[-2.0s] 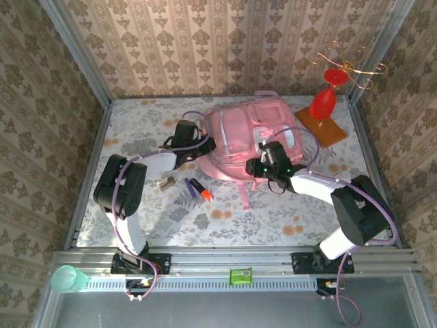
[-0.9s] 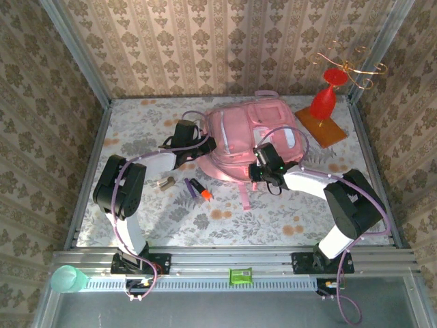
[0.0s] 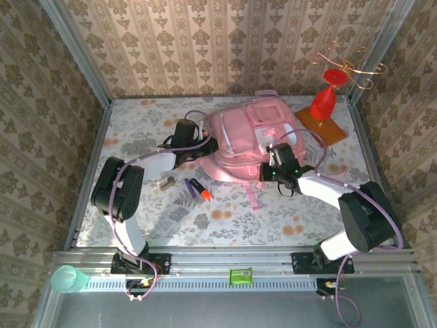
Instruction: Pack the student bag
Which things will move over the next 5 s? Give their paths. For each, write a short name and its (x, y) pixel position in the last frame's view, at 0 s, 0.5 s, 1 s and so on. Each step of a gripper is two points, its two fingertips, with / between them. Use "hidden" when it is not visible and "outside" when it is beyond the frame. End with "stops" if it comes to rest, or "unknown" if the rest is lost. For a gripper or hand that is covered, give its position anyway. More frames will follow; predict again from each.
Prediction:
pink backpack: (254, 140) (248, 142) stops
robot's left gripper: (218, 144)/(218, 144) (201, 137)/(211, 135) (219, 154)/(232, 155) (220, 154)/(238, 157) (217, 148)/(227, 150) (202, 146)/(213, 146) (200, 144)/(214, 149) (208, 138)/(216, 147) (210, 143)/(216, 151) (209, 144)/(216, 153) (211, 148)/(215, 153)
robot's right gripper: (263, 170)/(264, 170) (253, 171)/(260, 170) (265, 152)/(274, 153) stops

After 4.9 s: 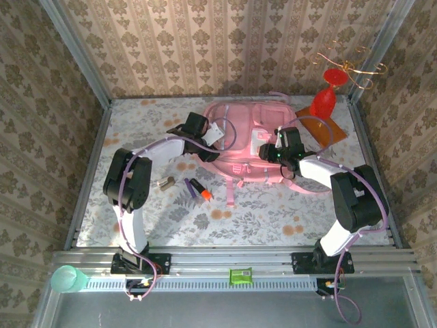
robot's left gripper: (210, 147)/(216, 154) (215, 152)/(215, 152) (216, 152)/(216, 152) (230, 160)/(230, 160) (231, 161)/(231, 161) (225, 162)/(225, 162) (218, 152)/(218, 152) (215, 158)/(215, 158) (232, 158)/(232, 158) stops
robot's right gripper: (263, 152)/(271, 153) (263, 152)/(272, 153) (266, 150)/(275, 152) (276, 146)/(286, 148) (248, 151)/(257, 156) (253, 153)/(254, 153) (258, 151)/(258, 151) (253, 146)/(253, 146) (261, 146)/(269, 150) (253, 151)/(260, 157) (252, 153)/(260, 157)

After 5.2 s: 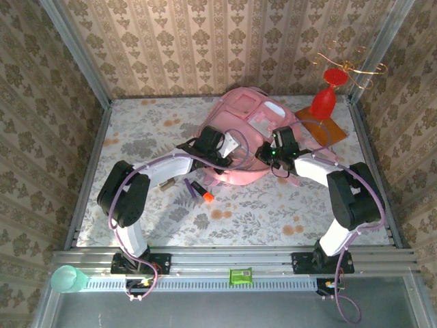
pink backpack: (250, 137) (251, 137) (248, 137) (239, 142) (238, 142) (240, 141) (240, 139) (241, 139) (240, 139) stops
robot's left gripper: (230, 161)/(230, 161) (219, 156)/(219, 156) (214, 155)/(214, 155) (228, 169)/(228, 169) (231, 169)/(231, 169) (223, 166)/(223, 166) (215, 155)/(215, 155) (203, 152)/(213, 160) (236, 144)/(243, 160) (234, 139)/(240, 150) (236, 141)/(236, 142)
robot's right gripper: (258, 154)/(258, 154) (270, 154)/(271, 155) (276, 147)/(277, 147) (273, 138)/(280, 139) (266, 171)/(283, 176) (282, 171)/(282, 171) (284, 166)/(284, 167) (277, 169)/(278, 169) (270, 172)/(271, 172) (270, 173)/(271, 173) (268, 166)/(280, 167)

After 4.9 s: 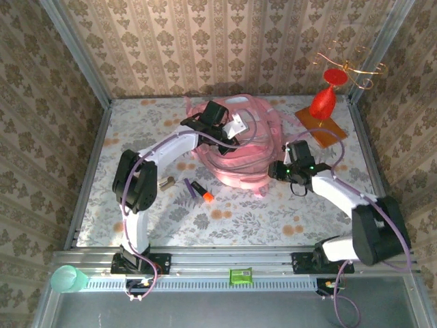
black highlighter with orange cap: (202, 191) (202, 191) (202, 191) (212, 184) (233, 150) (237, 139) stops
purple marker: (191, 190) (191, 190) (191, 190) (188, 191) (188, 191) (188, 191) (188, 191) (188, 191) (188, 191) (202, 185) (246, 149)
robot's left gripper: (238, 144)/(238, 144) (231, 133)/(232, 133) (231, 133)/(232, 133) (231, 132)/(231, 132) (232, 123)/(233, 123) (236, 119)/(237, 119) stops
robot's right gripper: (270, 171)/(279, 172) (209, 195)/(221, 184) (200, 197)/(207, 189) (219, 183)/(220, 182) (244, 145)/(245, 145) (239, 131)/(241, 133) (236, 138)/(246, 143) (197, 195)/(208, 186) (186, 195)/(193, 188) (205, 192)/(206, 191) (257, 148)/(258, 149)

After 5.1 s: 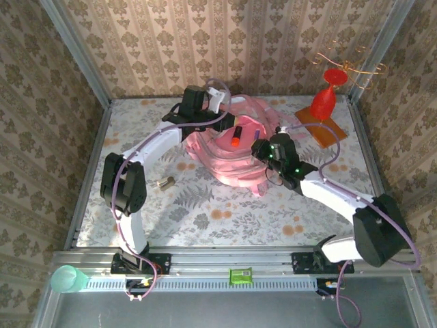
pink backpack: (236, 139) (237, 139) (237, 139) (237, 139) (237, 139) (238, 138) (238, 138) (237, 139) (237, 139) (233, 144) (227, 151)
black highlighter with orange cap: (236, 136) (237, 136) (238, 136) (238, 136) (238, 136) (238, 136) (238, 136) (238, 135) (234, 135) (225, 142) hidden
purple marker: (256, 140) (248, 134) (240, 127) (238, 126) (237, 126) (236, 126) (236, 126) (236, 126) hidden hidden hidden
small beige stapler: (166, 183) (166, 183) (166, 183) (166, 183) (166, 183) (166, 183) (198, 193) (251, 133) (243, 130) (235, 138) hidden
robot's left gripper: (237, 119)/(237, 119) (241, 121)/(241, 121) (240, 120)/(240, 120) (237, 119)/(237, 119) (237, 119)/(237, 119) (237, 119)/(237, 119) (236, 118)/(236, 118) (236, 119)/(237, 119) (237, 120)/(237, 120) (229, 133)/(229, 133) (232, 139)/(240, 142)
robot's right gripper: (255, 144)/(256, 145) (242, 129)/(243, 133) (242, 130)/(247, 135) (186, 186)/(197, 174) (166, 190)/(175, 175) (161, 184)/(166, 176) (197, 190)/(202, 186) (250, 130)/(256, 132) (245, 130)/(260, 135) (256, 140)/(268, 144) (240, 130)/(251, 131)

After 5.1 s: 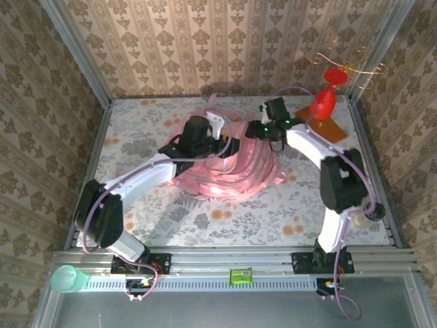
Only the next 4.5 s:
pink backpack: (226, 153) (221, 153) (221, 153) (222, 154) (222, 154) (223, 154) (223, 154) (220, 155) (216, 155) (216, 156)
robot's left gripper: (228, 137)/(239, 141) (206, 159)/(218, 160) (220, 159)/(223, 159) (226, 160)/(226, 160) (226, 160)/(226, 160) (226, 161)/(226, 161) (224, 161)/(224, 161) (208, 151)/(219, 156) (230, 160)/(235, 176) (234, 168)/(235, 170)
robot's right gripper: (249, 132)/(262, 133) (249, 167)/(262, 166) (253, 161)/(261, 161) (234, 172)/(251, 167) (235, 175)/(248, 174) (241, 171)/(244, 171) (255, 171)/(255, 171) (248, 172)/(249, 172) (243, 175)/(244, 175) (246, 172)/(247, 172)

